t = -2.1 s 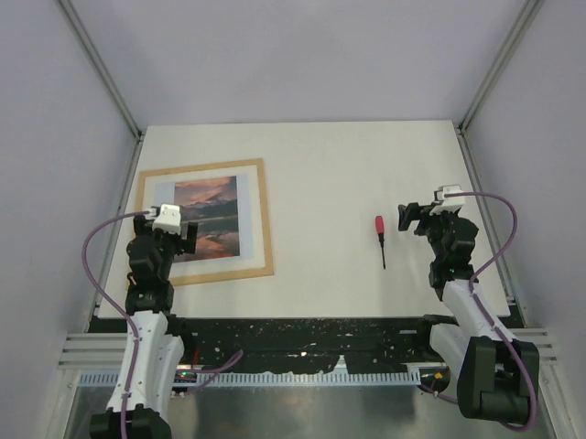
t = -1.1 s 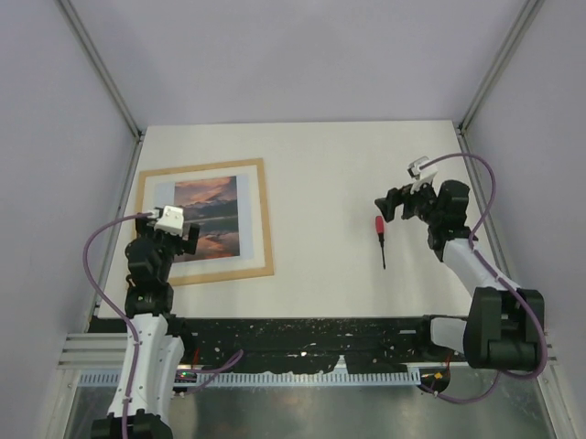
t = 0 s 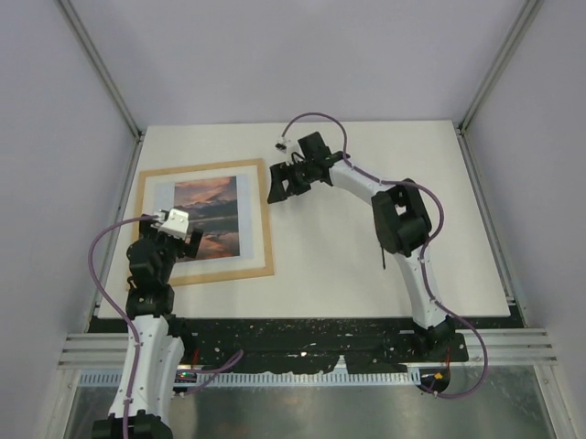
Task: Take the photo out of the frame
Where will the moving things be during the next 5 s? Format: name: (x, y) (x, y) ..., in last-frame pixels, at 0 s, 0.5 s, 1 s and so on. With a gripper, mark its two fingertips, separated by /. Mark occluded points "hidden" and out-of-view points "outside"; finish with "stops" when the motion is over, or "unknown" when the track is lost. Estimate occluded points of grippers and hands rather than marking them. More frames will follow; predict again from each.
wooden picture frame: (201, 221) (201, 221) (201, 221) (201, 221) (204, 221) (225, 215) (254, 207) (265, 205) (268, 206) stops
robot's left gripper: (158, 219)/(193, 228) (159, 218)/(193, 228) (158, 217)/(192, 227) (159, 217)/(193, 227) (184, 220)/(213, 238) (231, 222)/(246, 251) (278, 224)/(282, 255) (297, 232)/(296, 262) (304, 239)/(301, 270) (309, 245)/(304, 275) (308, 243)/(304, 273)
robot's right gripper: (269, 202)/(285, 195) (259, 216)/(275, 213) (256, 215)/(271, 212) (262, 214)/(269, 214) (263, 212)/(269, 212) (286, 203)/(292, 203) (323, 199)/(328, 200) (328, 201)/(333, 202) (331, 205)/(337, 206) (334, 194)/(335, 195) (332, 200)/(347, 201)

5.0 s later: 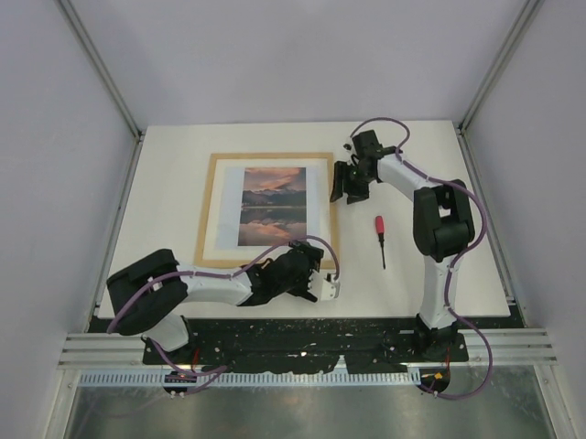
wooden picture frame: (269, 208) (268, 207) (266, 206) (266, 206) (265, 203) (264, 201) (259, 193) (246, 180) (224, 163) (174, 163) (163, 164)
robot's left gripper: (307, 243)/(303, 273) (295, 234)/(295, 265) (296, 237)/(296, 269) (307, 245)/(303, 275) (308, 235)/(306, 262) (304, 236)/(304, 242) (297, 218)/(298, 225) (291, 188)/(293, 195) (244, 128)/(250, 133) (145, 113)/(153, 112) (118, 157)/(125, 153)
robot's right gripper: (331, 201)/(347, 203) (323, 210)/(339, 210) (327, 207)/(331, 207) (327, 205)/(332, 205) (327, 198)/(332, 199) (332, 192)/(333, 192) (344, 164)/(363, 169) (371, 181)/(389, 178) (378, 190)/(397, 184) (383, 189)/(403, 184) (381, 189)/(402, 187)

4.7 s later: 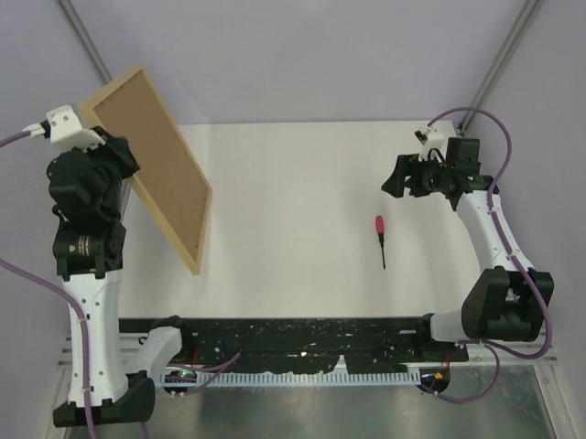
wooden picture frame: (155, 169) (170, 160) (175, 156) (183, 157) (196, 158) (212, 164) (223, 171) (233, 180) (245, 190) (263, 200) (276, 210)
robot's left gripper: (119, 139)/(126, 136) (137, 174)/(143, 170) (151, 194)/(156, 191) (156, 195)/(160, 191) (168, 199)/(171, 196) (179, 209)/(182, 205) (185, 216)/(188, 212) (188, 226)/(195, 217) (187, 235)/(198, 223) (183, 235)/(200, 218) (178, 224)/(196, 209)
robot's right gripper: (384, 187)/(405, 184) (370, 193)/(385, 192) (357, 191)/(367, 190) (298, 226)/(308, 205) (260, 241)/(267, 214) (249, 242)/(256, 216) (249, 231)/(256, 215) (262, 228)/(264, 224) (277, 226)/(278, 222) (297, 235)/(297, 231) (319, 254)/(318, 247)

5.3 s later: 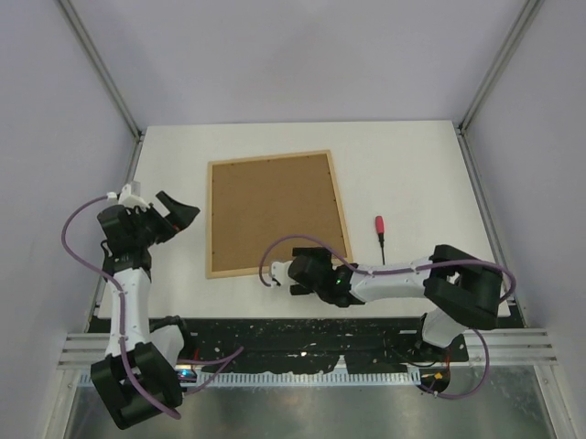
red-handled screwdriver: (381, 240) (381, 240) (383, 240) (381, 233) (358, 198) (343, 171) (337, 172) (335, 187) (334, 208) (334, 217) (332, 215)
robot's left gripper: (176, 222)/(196, 209) (178, 205)/(202, 200) (206, 203)/(234, 211) (233, 197)/(259, 215) (290, 177)/(306, 190) (320, 188)/(330, 200) (327, 198)/(334, 205) (324, 210)/(325, 210) (319, 231)/(319, 231) (321, 244)/(321, 244) (321, 244)/(321, 244)
robot's right gripper: (315, 273)/(317, 248) (362, 235)/(380, 216) (375, 234)/(394, 228) (374, 228)/(379, 227) (360, 140)/(364, 139) (348, 154)/(349, 157) (342, 156)/(343, 159) (338, 164)/(344, 164) (335, 231)/(334, 208) (325, 243)/(322, 218) (324, 236)/(320, 217)

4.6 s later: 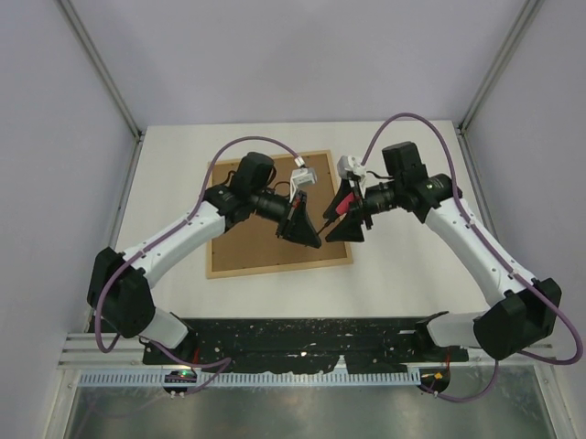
red-handled screwdriver: (333, 218) (331, 215) (327, 215) (326, 214) (326, 212) (325, 210) (321, 209) (317, 210) (317, 211) (314, 212) (311, 214)
robot's left gripper: (321, 244)/(321, 245) (321, 244)/(321, 244) (319, 244)/(319, 244) (316, 245)/(316, 246) (314, 240)/(314, 241) (315, 239)/(315, 239) (313, 242)/(313, 242) (312, 242)/(312, 242) (311, 244)/(311, 244) (310, 246)/(310, 246) (309, 249)/(309, 249)
robot's right gripper: (327, 237)/(324, 216) (324, 236)/(320, 216) (322, 238)/(316, 223) (319, 241)/(315, 227) (324, 234)/(325, 212) (323, 229)/(318, 210) (312, 229)/(308, 217) (310, 230)/(309, 219) (319, 227)/(316, 202) (309, 228)/(306, 206) (308, 233)/(306, 226)

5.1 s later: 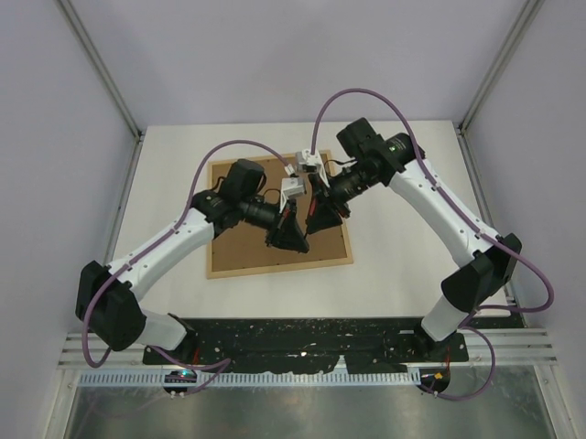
red-handled screwdriver: (310, 214) (310, 205) (310, 196) (304, 195) (297, 199) (291, 205) (291, 207) (285, 208) (264, 215) (251, 222) (247, 226)
robot's left gripper: (308, 246)/(308, 248) (275, 192)/(286, 215) (214, 211)/(240, 227) (203, 217)/(230, 227) (207, 228)/(225, 233) (205, 238)/(218, 241) (212, 237)/(217, 238) (236, 228)/(241, 228) (223, 224)/(232, 224) (215, 236)/(226, 237) (213, 237)/(227, 237)
robot's right gripper: (308, 232)/(306, 225) (318, 225)/(320, 219) (304, 198)/(309, 199) (299, 195)/(303, 197) (287, 202)/(291, 204) (285, 206)/(288, 208) (286, 208)/(290, 210) (281, 207)/(285, 209) (262, 222)/(266, 223) (240, 223)/(244, 224) (250, 229)/(255, 230)

